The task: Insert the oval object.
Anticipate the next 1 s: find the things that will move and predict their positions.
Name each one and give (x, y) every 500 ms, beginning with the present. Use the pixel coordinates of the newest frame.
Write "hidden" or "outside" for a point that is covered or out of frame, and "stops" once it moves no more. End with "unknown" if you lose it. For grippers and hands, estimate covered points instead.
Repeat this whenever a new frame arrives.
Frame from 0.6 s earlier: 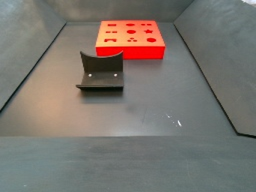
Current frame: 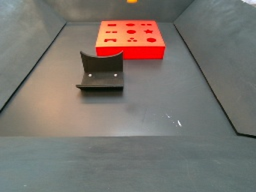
yellow oval peg: (132, 1) (128, 8) (129, 12)

